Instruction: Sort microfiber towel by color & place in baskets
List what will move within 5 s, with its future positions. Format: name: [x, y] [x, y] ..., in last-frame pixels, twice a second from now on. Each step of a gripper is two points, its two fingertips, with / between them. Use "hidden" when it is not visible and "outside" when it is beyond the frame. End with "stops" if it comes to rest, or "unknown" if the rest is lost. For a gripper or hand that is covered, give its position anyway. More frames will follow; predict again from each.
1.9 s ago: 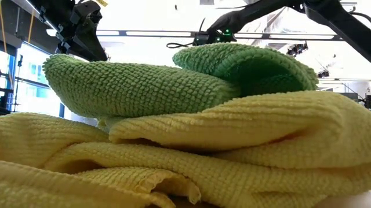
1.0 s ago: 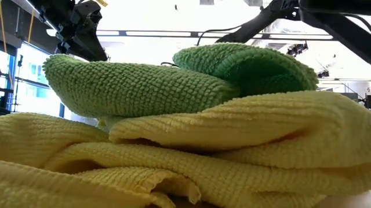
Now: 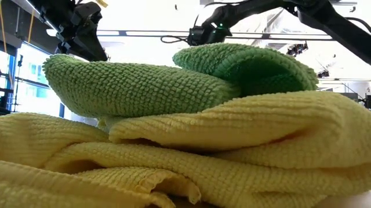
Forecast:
green microfiber towel: [181, 84] [181, 84] [181, 84] [181, 84] [181, 84] [181, 84] [174, 86] [158, 92] [195, 79] [185, 58] [170, 53]
yellow microfiber towel: [188, 155] [188, 155] [188, 155] [188, 155] [188, 155] [188, 155] [187, 155] [187, 154] [199, 152] stops
robot's left gripper: [104, 63]/[107, 60] [104, 63]/[106, 61] [103, 63]/[104, 60] [102, 63]/[102, 60] [101, 63]/[102, 60] [99, 62]/[99, 58] stops
robot's right gripper: [197, 87]/[201, 90] [202, 75]/[207, 77] [203, 57]/[210, 58] [207, 39]/[217, 41] outside/[239, 6] [234, 2]/[239, 19] [200, 90]/[205, 93] [171, 151]/[175, 151] [206, 84]/[207, 84] outside outside

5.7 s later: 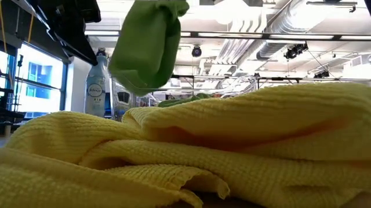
green microfiber towel: [148, 45] [153, 66] [153, 83] [146, 97] [144, 101] stops
robot's left gripper: [98, 64]/[97, 60] [96, 65]/[95, 61] [96, 65]/[95, 61] [96, 65]/[95, 61] [96, 65]/[95, 61] [96, 65]/[95, 61] [96, 65]/[95, 61] [99, 63]/[98, 59] [127, 31]/[127, 24] [171, 27]/[175, 20] [200, 31]/[206, 24]
robot's right gripper: [171, 4]/[171, 4] [190, 47]/[190, 47] [163, 41]/[163, 41] [157, 81]/[157, 81] [153, 110]/[153, 110] [153, 106]/[159, 108] [155, 68]/[162, 72] [185, 41]/[190, 47] [274, 25]/[276, 35] [333, 58]/[329, 67] [351, 66]/[344, 74]

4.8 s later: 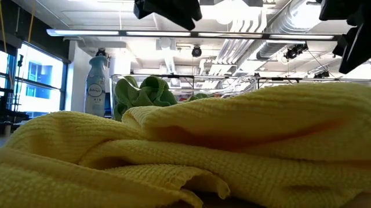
yellow microfiber towel: [198, 150] [198, 150] [198, 150] [191, 148] [200, 95] [191, 14] [165, 62] [182, 98] [183, 105] [183, 112] [183, 113]
robot's left gripper: [193, 27]/[198, 20] [204, 41]/[210, 35] [187, 113]/[189, 113] [158, 181]/[158, 186] [168, 38]/[168, 38] outside [162, 27]/[162, 27] [182, 79]/[182, 79] [181, 115]/[181, 115] stops
robot's right gripper: [351, 65]/[344, 73] [351, 66]/[344, 74] [350, 66]/[343, 74] [347, 66]/[340, 74] [345, 66]/[337, 73] [343, 66]/[335, 73] [323, 67]/[319, 72] [297, 65]/[298, 69] [289, 66]/[292, 71] stops

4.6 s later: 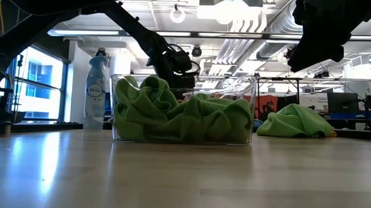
robot's left gripper: [183, 118]/[183, 118] [182, 111]/[183, 111] [182, 89]/[183, 89] [182, 88]/[184, 89] [183, 101]/[185, 101] [184, 119]/[185, 120] [185, 118]/[187, 118] [181, 87]/[183, 87] [176, 72]/[177, 71] [178, 70]/[179, 69] [186, 65]/[187, 62]
robot's right gripper: [288, 67]/[291, 72] [288, 67]/[291, 72] [289, 67]/[292, 72] [289, 67]/[292, 72] [288, 67]/[291, 72] [288, 66]/[291, 72] [288, 66]/[291, 72] [288, 66]/[291, 71] [267, 57]/[272, 62] [258, 60]/[265, 65] [257, 64]/[266, 67]

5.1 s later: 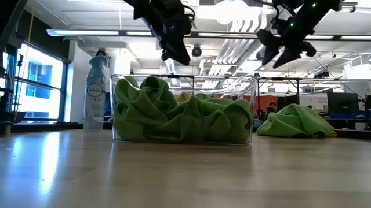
green microfiber towel: [295, 123] [295, 123] [296, 125] [296, 126] [291, 112] [261, 78] [226, 41] [200, 35] [183, 56] [176, 79] [172, 92]
robot's left gripper: [188, 64]/[189, 61] [191, 63]/[193, 60] [196, 58]/[197, 55] [190, 62]/[191, 59] [152, 32]/[152, 29] [120, 31]/[119, 28] [103, 35]/[102, 33] [95, 37]/[94, 34] [93, 36]/[92, 33] [90, 40]/[89, 37] [88, 38]/[87, 35]
robot's right gripper: [261, 65]/[271, 67] [285, 99]/[298, 99] [291, 117]/[303, 116] [299, 125]/[300, 125] [295, 103]/[295, 103] [273, 34]/[273, 34] outside outside [192, 11]/[192, 11] [178, 79]/[178, 79] [164, 125]/[164, 125]

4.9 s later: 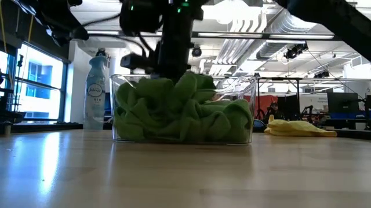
green microfiber towel: [174, 91] [167, 95] [170, 92] [174, 90] stops
yellow microfiber towel: [297, 129] [297, 129] [297, 129] [297, 129] [297, 129] [297, 129] [297, 129] [297, 129] [297, 129] [295, 128] [288, 124]
clear plastic basket: [183, 110] [174, 110] [178, 110] [183, 110] stops
robot's right gripper: [165, 116]/[165, 116] [156, 130]/[156, 130] [159, 118]/[168, 119] [162, 89]/[172, 92] [170, 49]/[178, 54] [216, 49]/[216, 49] [264, 71]/[264, 72] [284, 106]/[293, 108] [289, 129]/[303, 128] [289, 140]/[303, 139] [280, 122]/[281, 122]

